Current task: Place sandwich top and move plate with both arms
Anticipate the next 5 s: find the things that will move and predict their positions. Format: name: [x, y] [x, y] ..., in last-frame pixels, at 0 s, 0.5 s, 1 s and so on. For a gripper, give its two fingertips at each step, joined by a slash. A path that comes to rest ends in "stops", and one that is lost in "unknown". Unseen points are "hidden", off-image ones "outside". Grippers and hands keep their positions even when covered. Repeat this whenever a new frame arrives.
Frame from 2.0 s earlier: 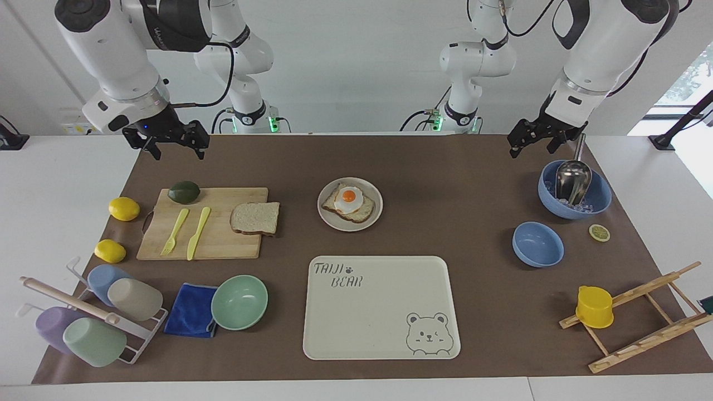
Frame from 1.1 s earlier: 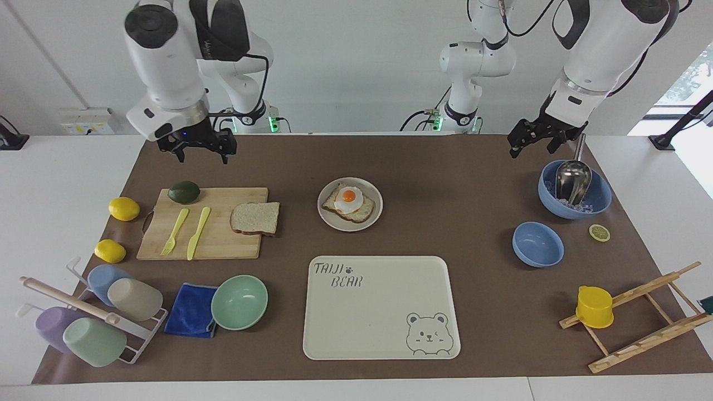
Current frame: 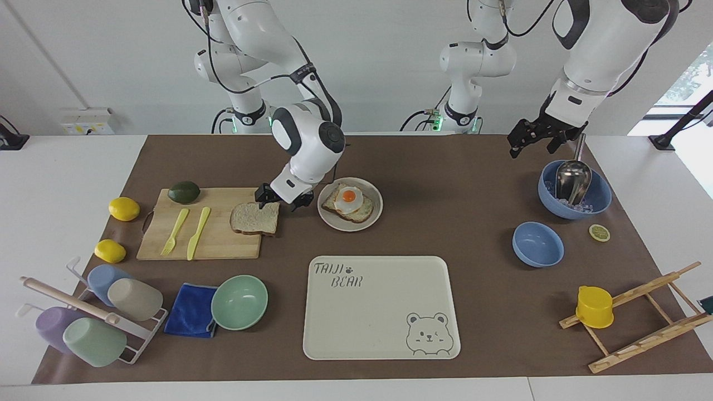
plain bread slice: [255, 218] [255, 218] [254, 218] [249, 218] [249, 209] [254, 179] [289, 163] [327, 181] [334, 189] [336, 193] [340, 196]
robot's left gripper: [515, 155]/[550, 151] [515, 155]/[550, 151] [515, 155]/[550, 151] [515, 155]/[550, 151] [516, 155]/[550, 151] [518, 155]/[552, 150] [526, 156]/[559, 150] [537, 156]/[569, 149] stops
robot's right gripper: [261, 207]/[290, 210] [259, 210]/[287, 215] [250, 214]/[278, 220] [253, 217]/[266, 220] [255, 204]/[259, 206] [246, 169]/[249, 171] [292, 155]/[295, 156] [325, 174]/[328, 174] [334, 185]/[337, 185] [335, 188]/[338, 188] [342, 193]/[346, 193]

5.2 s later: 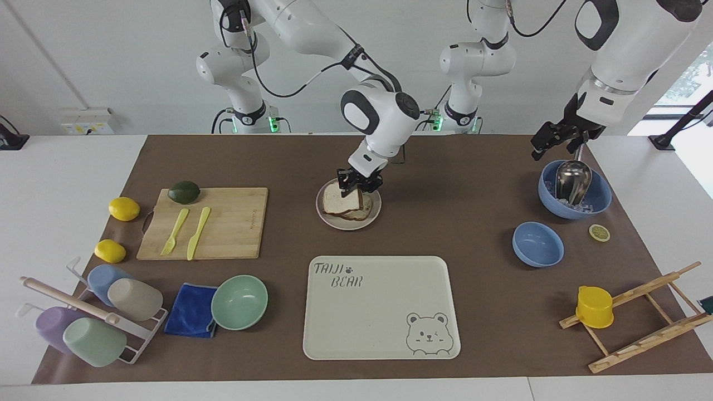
robot's left gripper: [538, 157]/[570, 151] [539, 158]/[571, 152] [533, 165]/[565, 159] [477, 181]/[508, 180] [415, 192]/[444, 194] [389, 199]/[416, 202] [380, 201]/[406, 204] [373, 203]/[397, 206] [374, 205]/[389, 207] [377, 205]/[378, 205] [376, 204]/[377, 204]
robot's right gripper: [343, 196]/[352, 197] [351, 192]/[380, 193] [296, 177]/[331, 180] [213, 144]/[252, 146] [183, 150]/[222, 152] [152, 155]/[192, 155] [154, 156]/[194, 156] [158, 153]/[197, 152] [147, 153]/[186, 153] stops

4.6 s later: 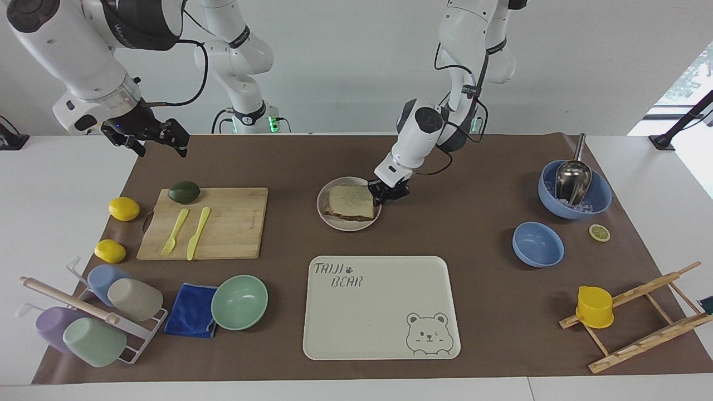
plain bread slice: [350, 200] [355, 205] [377, 228] [395, 275] [398, 297] stops
round beige plate: [350, 204] [353, 207] [373, 231] [391, 276] [395, 299] stops
bread slice with fried egg: [349, 204] [353, 207] [373, 231] [391, 277] [395, 300] stops
robot's left gripper: [377, 205]/[378, 205] [378, 204]/[379, 204] [408, 220]/[409, 220] [428, 268]/[429, 267] [428, 288]/[429, 287] [421, 289]/[430, 286] [455, 286]/[479, 276] [508, 226]/[539, 218] [530, 152]/[566, 149] [525, 132]/[561, 131] [528, 134]/[565, 134]
robot's right gripper: [144, 153]/[183, 154] [145, 154]/[184, 155] [151, 155]/[190, 155] [151, 155]/[190, 154] [158, 153]/[198, 151] [159, 154]/[199, 152] [153, 155]/[194, 152] stops

